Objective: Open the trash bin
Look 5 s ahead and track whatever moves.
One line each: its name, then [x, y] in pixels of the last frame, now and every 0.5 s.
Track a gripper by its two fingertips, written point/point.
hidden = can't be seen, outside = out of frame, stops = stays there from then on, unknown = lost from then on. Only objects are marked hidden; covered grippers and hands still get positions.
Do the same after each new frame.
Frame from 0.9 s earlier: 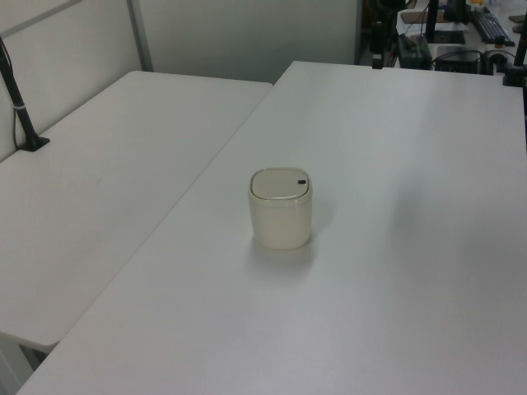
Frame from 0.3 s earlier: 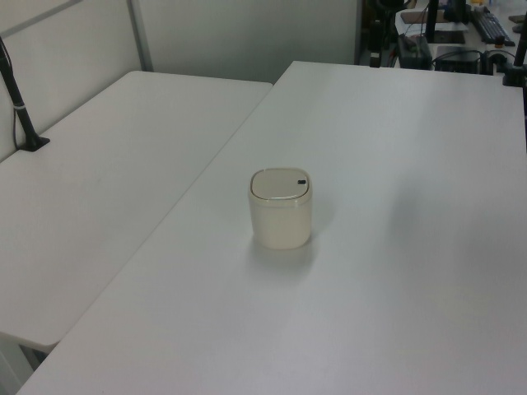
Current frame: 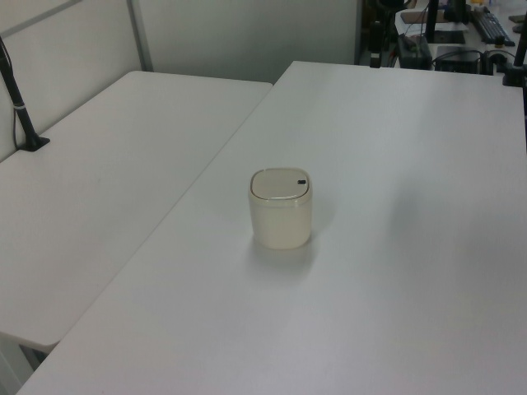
cream trash bin lid: [280, 184] [280, 184] [280, 184] [280, 184] [280, 184] [280, 184] [280, 184] [279, 184] [271, 174] [258, 165] [257, 165]
gripper: [383, 51]/[375, 67] [379, 61]/[378, 66] [378, 65]/[378, 65] [368, 64]/[368, 64] [333, 83]/[332, 83] [299, 146]/[299, 146] [298, 168]/[298, 168] [297, 180]/[297, 180] [294, 158]/[294, 159] [338, 100]/[338, 100] [377, 72]/[375, 76]

